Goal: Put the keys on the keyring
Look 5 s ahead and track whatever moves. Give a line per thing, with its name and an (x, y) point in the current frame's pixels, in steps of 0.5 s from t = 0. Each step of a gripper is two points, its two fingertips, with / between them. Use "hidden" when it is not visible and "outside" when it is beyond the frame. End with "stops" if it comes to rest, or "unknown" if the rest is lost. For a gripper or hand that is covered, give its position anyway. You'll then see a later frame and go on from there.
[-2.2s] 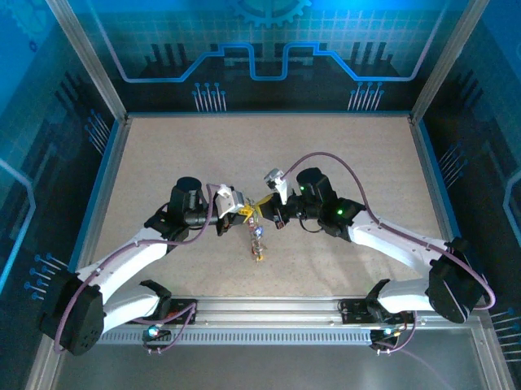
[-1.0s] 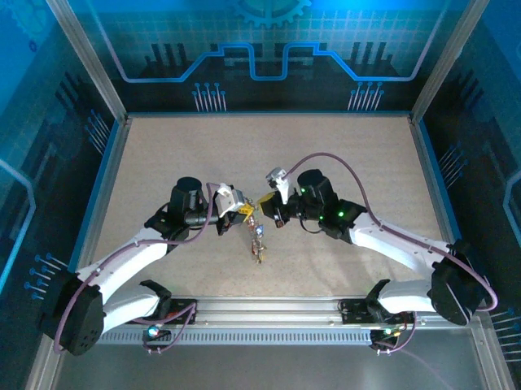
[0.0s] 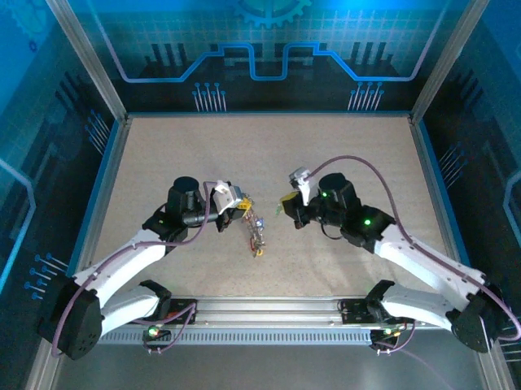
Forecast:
key with green tag: (279, 209) (302, 228) (311, 233) (310, 230) (306, 225) (304, 222) stops
robot's right gripper: (282, 201)/(282, 201) (312, 219)/(312, 219) (314, 228)/(314, 228) (306, 221)/(306, 221) (299, 217)/(299, 217) (296, 214)/(298, 212) (295, 217)/(301, 214) (295, 216)/(303, 216) stops

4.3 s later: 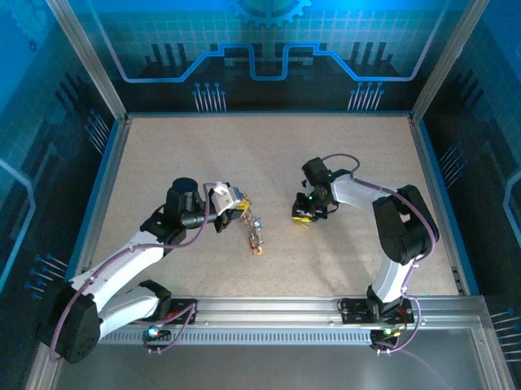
key with green tag: (304, 222) (302, 222) (301, 222) (296, 222) (272, 220) (260, 220) (254, 215) (252, 211) (252, 212) (255, 215) (257, 218)
robot's right gripper: (295, 217)/(301, 218) (295, 218)/(301, 219) (295, 217)/(298, 217) (293, 217)/(293, 217) (271, 215)/(271, 215) (263, 215)/(263, 215) (253, 206)/(253, 206) (253, 206)/(253, 206) (254, 205)/(254, 205) (255, 207)/(255, 207) (261, 205)/(266, 201)

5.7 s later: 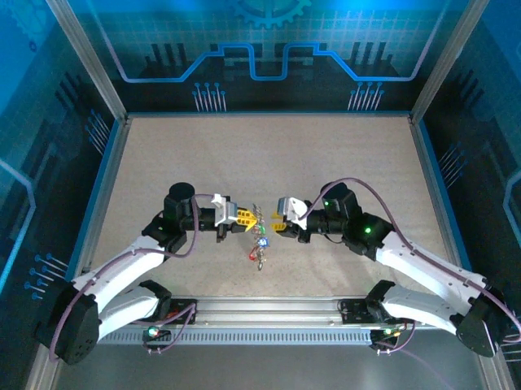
robot's left gripper: (256, 220)/(256, 221) (257, 223)/(257, 224) (257, 223)/(257, 223) (257, 222)/(258, 226) (257, 219)/(257, 226) (258, 220)/(258, 226) (258, 224)/(258, 224) (260, 221)/(260, 222) (261, 221)/(261, 221) (261, 221)/(261, 222) (264, 221)/(264, 229)
robot's right gripper: (272, 225)/(273, 218) (261, 226)/(261, 219) (260, 224)/(260, 224) (265, 222)/(265, 222) (267, 225)/(267, 224) (265, 226)/(265, 226) (263, 225)/(263, 224) (268, 227)/(268, 219) (268, 222)/(268, 220) (264, 224)/(264, 220) (269, 223)/(269, 223)

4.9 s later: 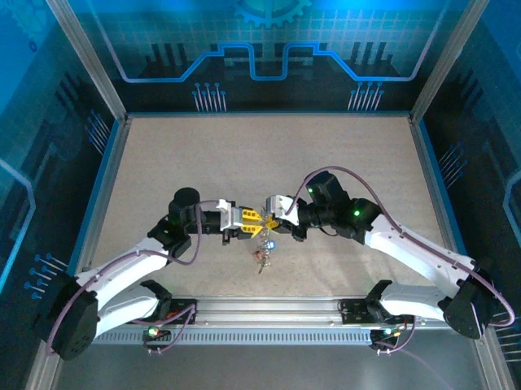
robot's left gripper: (262, 220)/(262, 227) (263, 225)/(264, 232) (264, 226)/(264, 226) (265, 227)/(265, 227) (265, 227)/(265, 227) (266, 226)/(266, 226) (267, 224)/(267, 229) (267, 223)/(267, 228) (267, 227)/(267, 227) stops

